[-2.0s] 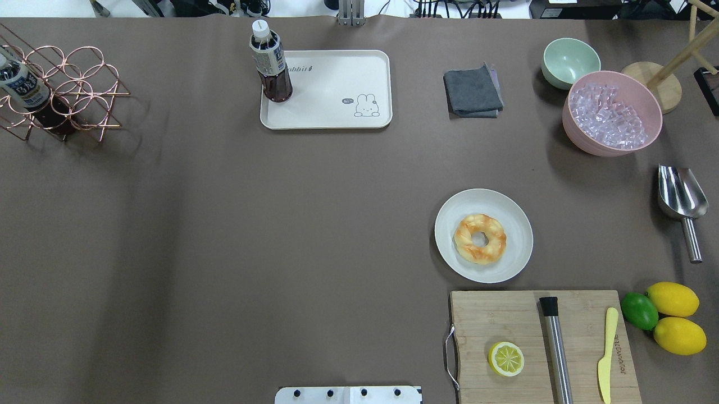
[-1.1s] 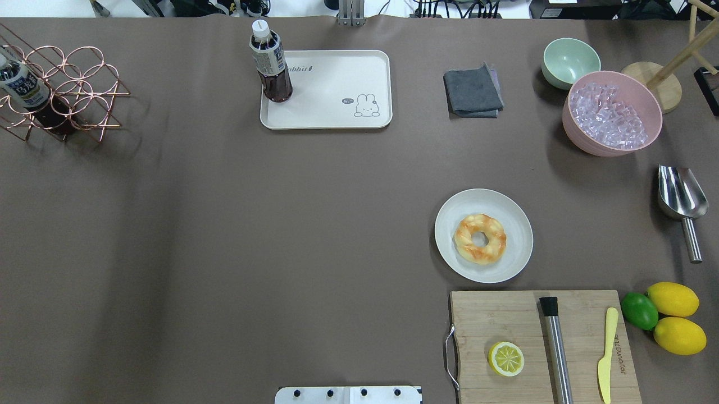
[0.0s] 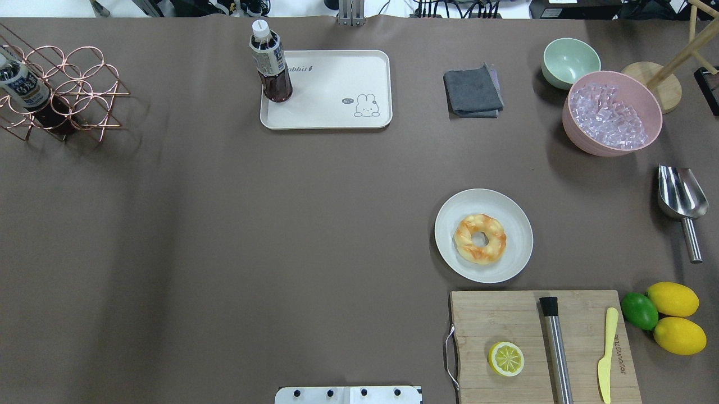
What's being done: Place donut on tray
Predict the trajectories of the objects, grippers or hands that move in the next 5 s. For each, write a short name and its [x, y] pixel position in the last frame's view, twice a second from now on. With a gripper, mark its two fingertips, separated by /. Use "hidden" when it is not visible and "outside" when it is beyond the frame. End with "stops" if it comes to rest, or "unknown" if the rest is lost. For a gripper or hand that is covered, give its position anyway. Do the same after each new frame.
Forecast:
robot gripper: outside outside outside outside outside outside outside [710, 178]/[718, 183] [626, 176]/[663, 181] [539, 190]/[585, 196] [508, 207]/[553, 213]

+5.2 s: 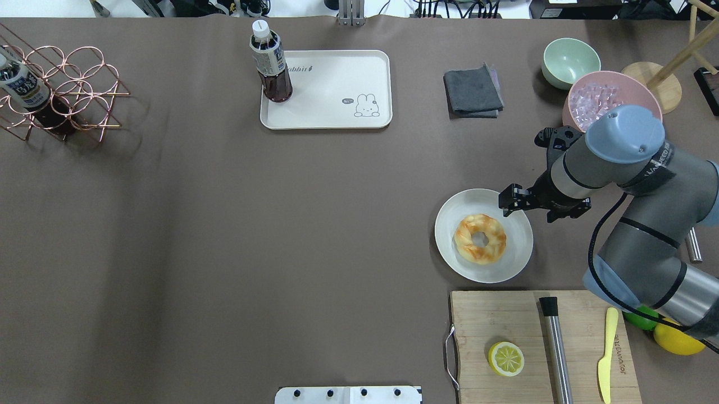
white round plate: [483, 236] [482, 235] [481, 234] [478, 230] [469, 219] [445, 199] [394, 150] [361, 117] [348, 98] [344, 84] [339, 73]
golden donut: [481, 239] [480, 238] [478, 237] [475, 233] [465, 221] [442, 201] [390, 151] [358, 117] [346, 100] [343, 86] [337, 75]
robot gripper: [504, 213]/[549, 219] [507, 217]/[538, 223] [509, 220]/[526, 226] [510, 221]/[517, 229] [505, 214]/[512, 224] [485, 194]/[491, 206] [431, 148]/[436, 163] [393, 114]/[398, 130] [377, 97]/[383, 112] [369, 85]/[376, 99] [363, 77]/[369, 90]

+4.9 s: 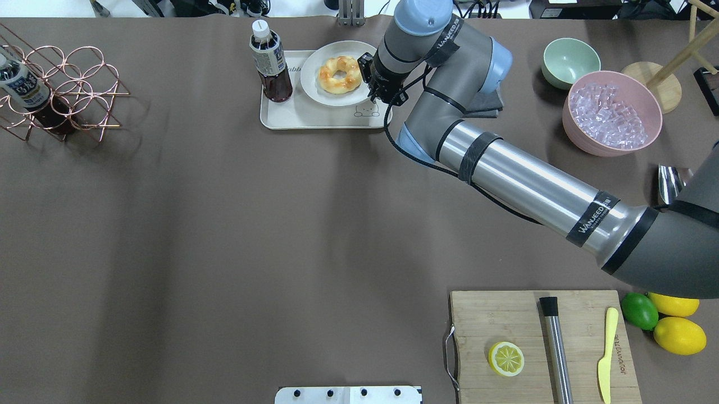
robot gripper: [365, 76]/[371, 90] [355, 83]/[365, 98] [366, 92]/[386, 110] [402, 99]/[434, 120] [464, 111]/[505, 132] [591, 138]/[634, 148] outside outside outside outside outside

